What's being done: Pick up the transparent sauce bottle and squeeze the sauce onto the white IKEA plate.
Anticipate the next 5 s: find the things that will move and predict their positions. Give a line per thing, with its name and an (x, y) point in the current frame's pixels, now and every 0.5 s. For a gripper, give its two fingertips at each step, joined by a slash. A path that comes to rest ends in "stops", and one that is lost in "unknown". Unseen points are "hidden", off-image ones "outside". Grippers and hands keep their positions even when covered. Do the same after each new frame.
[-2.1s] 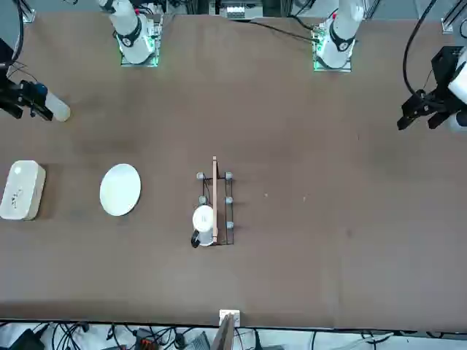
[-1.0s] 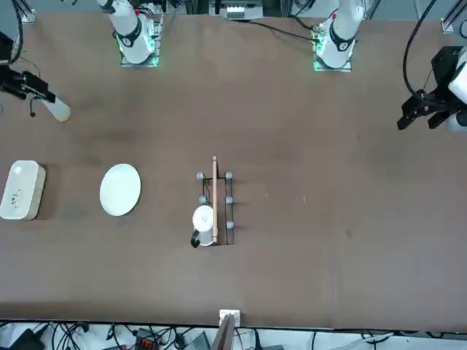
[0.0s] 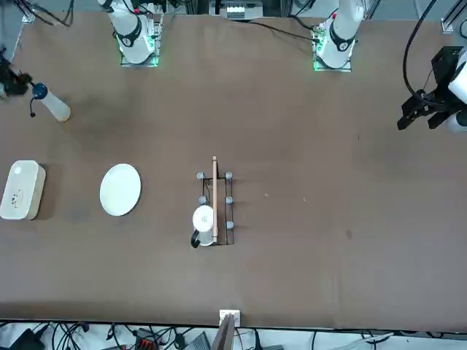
left gripper: (33, 80)/(26, 89) (53, 108)/(37, 116) (65, 104)/(46, 114) (65, 97)/(46, 109) (61, 94)/(43, 108) (57, 90)/(40, 106) (56, 90)/(40, 106) (56, 90)/(40, 106) (56, 90)/(42, 103) (55, 90)/(43, 100) (53, 90)/(44, 98)

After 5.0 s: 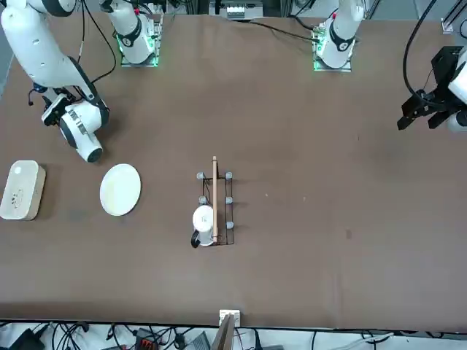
transparent sauce bottle with blue cap: (53, 98) (51, 99) (52, 121) (52, 143) (75, 164) (104, 178) (122, 180) (131, 176) (138, 172) (141, 168) (144, 164)
left gripper: (53, 90)/(44, 98) (50, 89)/(42, 99) (51, 112)/(43, 122) (51, 134)/(45, 144) (72, 158)/(68, 168) (99, 172)/(98, 183) (115, 178)/(119, 188) (124, 176)/(131, 185) (130, 172)/(138, 180) (133, 168)/(143, 176) (136, 164)/(147, 172)

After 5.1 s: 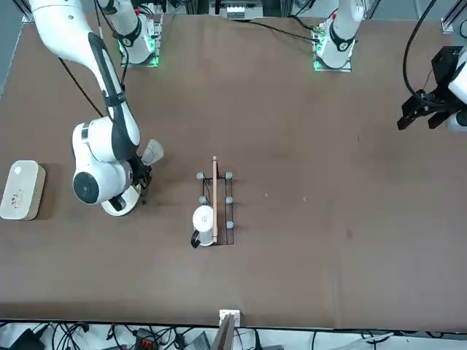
transparent sauce bottle with blue cap: (144, 163) (142, 162) (137, 162) (127, 163) (122, 159) (117, 155) (121, 151) (126, 146) (130, 144) (134, 151) (139, 158)
left gripper: (136, 163)/(148, 171) (135, 163)/(146, 171) (131, 163)/(143, 171) (121, 164)/(134, 173) (115, 162)/(128, 169) (110, 158)/(124, 165) (115, 154)/(129, 160) (119, 149)/(134, 155) (124, 147)/(138, 153) (128, 154)/(142, 160) (132, 160)/(147, 168)

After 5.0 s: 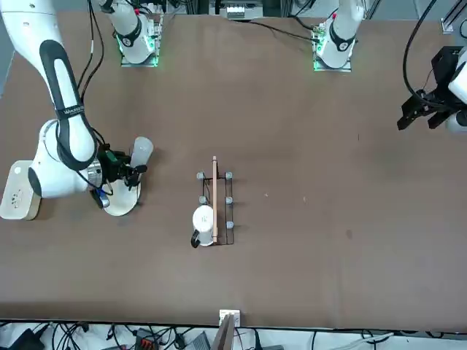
transparent sauce bottle with blue cap: (139, 158) (131, 160) (123, 162) (118, 164) (125, 162) (130, 164) (130, 165) (134, 166) (136, 168) (126, 169) (98, 164)
left gripper: (132, 160)/(147, 168) (124, 162)/(138, 171) (116, 164)/(130, 174) (112, 165)/(125, 175) (118, 164)/(132, 173) (123, 164)/(137, 174) (123, 164)/(136, 174) (126, 164)/(136, 175) (128, 165)/(136, 176) (120, 165)/(124, 176) (93, 158)/(94, 169)

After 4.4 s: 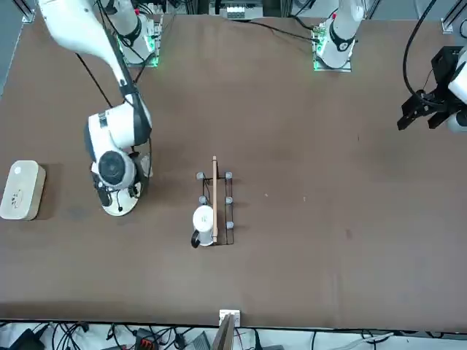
transparent sauce bottle with blue cap: (134, 170) (105, 165) (77, 160) (55, 151) (49, 130) (44, 109) (46, 106) (48, 108) (50, 110) stops
left gripper: (126, 167)/(131, 177) (100, 160)/(101, 171) (73, 153)/(71, 164) (52, 142)/(47, 154) (47, 120)/(41, 132) (43, 98)/(35, 110) (45, 95)/(37, 107) (49, 97)/(40, 109) (51, 98)/(41, 112) (53, 99)/(41, 116) (54, 99)/(42, 119)

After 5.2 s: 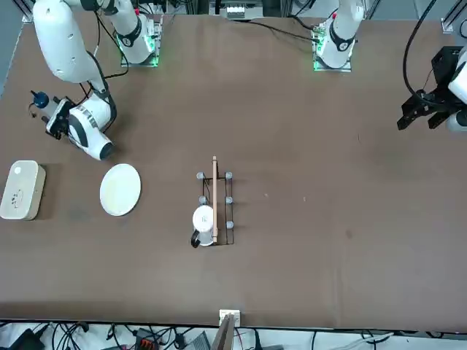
left gripper: (55, 98)/(42, 118) (55, 98)/(43, 118) (58, 98)/(46, 119) (63, 107)/(50, 128) (70, 121)/(53, 138) (77, 135)/(56, 148) (83, 149)/(60, 158) (88, 162)/(64, 166) (75, 150)/(57, 155) (63, 139)/(50, 144) (66, 124)/(43, 129)

